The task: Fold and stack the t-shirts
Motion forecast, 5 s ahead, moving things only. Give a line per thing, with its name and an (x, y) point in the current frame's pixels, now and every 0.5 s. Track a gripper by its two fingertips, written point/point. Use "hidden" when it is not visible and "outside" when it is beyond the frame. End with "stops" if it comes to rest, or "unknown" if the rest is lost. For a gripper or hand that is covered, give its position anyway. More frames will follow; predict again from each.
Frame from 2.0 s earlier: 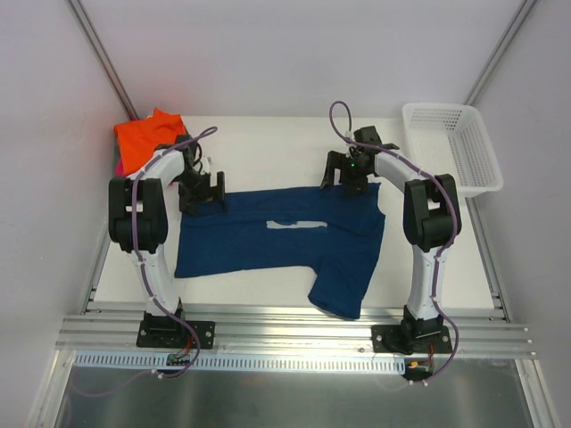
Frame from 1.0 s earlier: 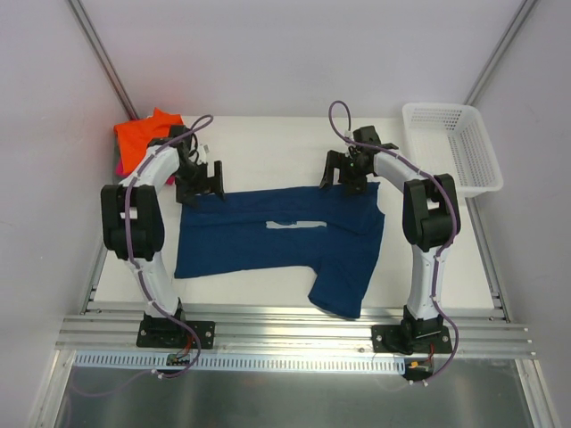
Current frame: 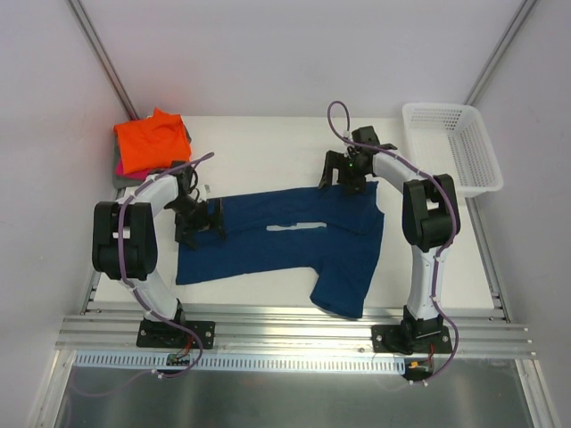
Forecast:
robot's left gripper: (198, 247)/(225, 240) (201, 207)/(227, 201) (204, 214)/(230, 207) (206, 213)/(232, 207) (212, 217)/(237, 209) (212, 216)/(237, 208) (214, 213)/(239, 204) (216, 210)/(241, 201) (218, 211)/(243, 202) stops
robot's right gripper: (319, 189)/(342, 194) (319, 189)/(342, 194) (328, 173)/(352, 179) (323, 191)/(343, 194) (322, 192)/(330, 193) (331, 196)/(331, 196) (338, 206)/(338, 206) (326, 240)/(333, 238) (327, 237)/(350, 232) (335, 214)/(356, 214) (335, 219)/(354, 219)

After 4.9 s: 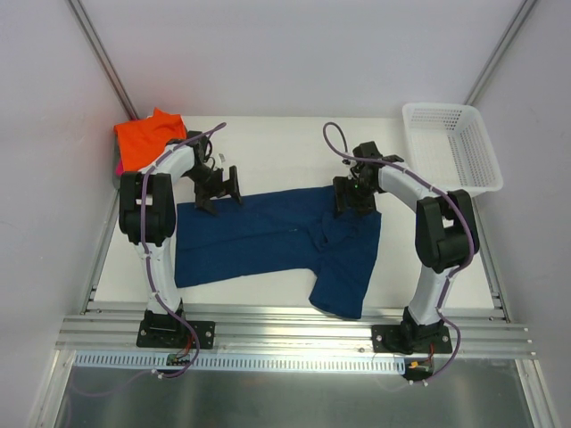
robot's left gripper: (218, 214)/(243, 205) (218, 214)/(243, 205) (210, 214)/(235, 204) (203, 213)/(229, 203) (200, 216)/(225, 205) (184, 225)/(210, 213) (183, 243)/(208, 231) (176, 249)/(201, 236) (177, 253)/(201, 239) (177, 251)/(201, 238) (181, 246)/(199, 236)
robot's right gripper: (335, 217)/(354, 217) (337, 224)/(354, 223) (333, 221)/(347, 220) (323, 217)/(335, 215) (321, 221)/(331, 220) (327, 227)/(330, 226) (327, 226)/(330, 225) (327, 223)/(330, 223) (327, 223)/(330, 223) (327, 224)/(330, 224) (328, 229)/(331, 229)

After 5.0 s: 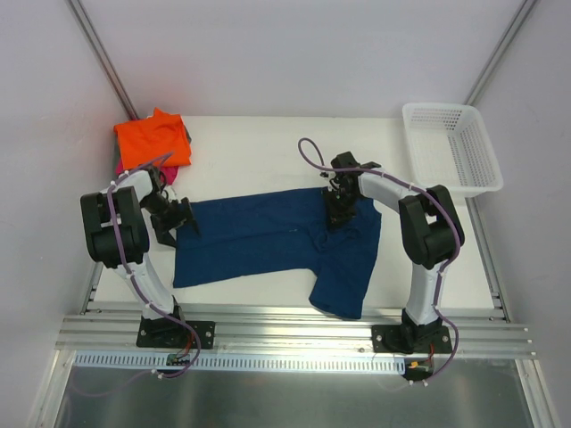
navy blue printed t-shirt: (287, 242) (287, 242) (287, 241) (285, 239) (285, 230) (289, 217) (290, 204) (285, 194) (278, 188) (277, 205) (274, 207)
robot's left gripper: (180, 247)/(200, 235) (191, 240)/(192, 240) (187, 223)/(188, 223) (181, 201)/(182, 200) (186, 185)/(187, 184) (204, 152)/(205, 152) (198, 137)/(199, 137) (196, 128)/(197, 128) (190, 118)/(191, 118) (184, 151)/(185, 152) (177, 150)/(178, 150)
robot's right gripper: (328, 229)/(331, 229) (330, 228)/(330, 228) (339, 205)/(339, 205) (364, 192)/(364, 192) (375, 153)/(375, 153) (385, 152)/(385, 152) (401, 128)/(401, 128) (391, 112)/(391, 112) (381, 109)/(381, 109) (358, 151)/(358, 151) (355, 156)/(355, 156)

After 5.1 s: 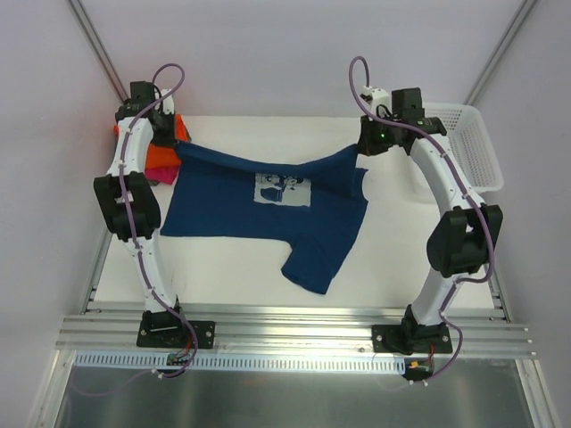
navy blue printed t-shirt: (274, 207) (275, 198) (276, 188) (276, 195) (276, 203) (276, 205) (276, 206) (276, 206) (277, 206) (284, 203) (292, 206)
robot's left gripper: (176, 146)/(177, 146) (181, 144)/(182, 144) (187, 125)/(188, 125) (187, 140)/(187, 140) (185, 149)/(186, 149) (189, 169)/(189, 169) (174, 170)/(195, 168) (175, 177)/(202, 173) (194, 203)/(220, 197) (199, 203)/(225, 199) (222, 212)/(249, 218)
robot's right gripper: (357, 150)/(357, 150) (366, 126)/(366, 126) (374, 101)/(374, 101) (370, 127)/(370, 127) (363, 148)/(363, 148) (356, 170)/(356, 170) (351, 183)/(356, 182) (336, 183)/(355, 179) (306, 203)/(325, 205) (330, 200)/(348, 209) (345, 205)/(365, 212)

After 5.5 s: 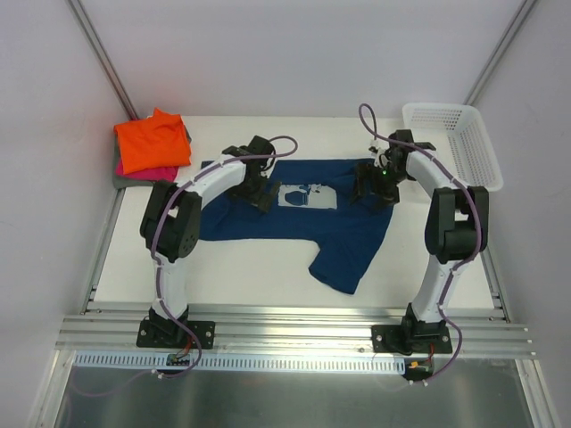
navy blue printed t-shirt: (301, 209) (299, 209) (299, 210) (296, 210) (296, 218) (298, 221) stops
robot's left gripper: (235, 200)/(261, 212) (217, 209)/(245, 219) (214, 228)/(243, 235) (208, 229)/(236, 230) (205, 246)/(234, 248) (209, 226)/(237, 230) (219, 186)/(247, 190) (217, 190)/(246, 194) stops
robot's right gripper: (350, 203)/(373, 208) (333, 219)/(357, 222) (334, 227)/(358, 231) (344, 226)/(368, 234) (347, 232)/(372, 241) (351, 219)/(375, 225) (342, 195)/(364, 197) (343, 181)/(365, 181) (347, 189)/(361, 189) (350, 196)/(359, 196) (350, 192)/(362, 191)

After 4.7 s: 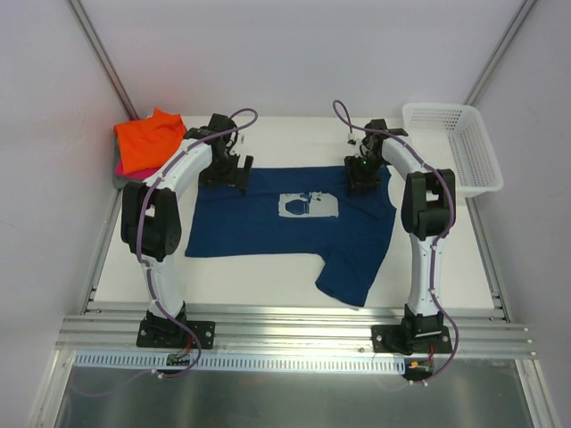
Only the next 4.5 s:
robot's right gripper: (349, 195)/(361, 194) (351, 189)/(363, 188) (358, 188)/(358, 188) (360, 193)/(360, 193) (355, 194)/(360, 193) (356, 197)/(362, 195) (357, 196)/(357, 196) (343, 219)/(343, 219) (329, 217)/(348, 215) (335, 217)/(353, 215)

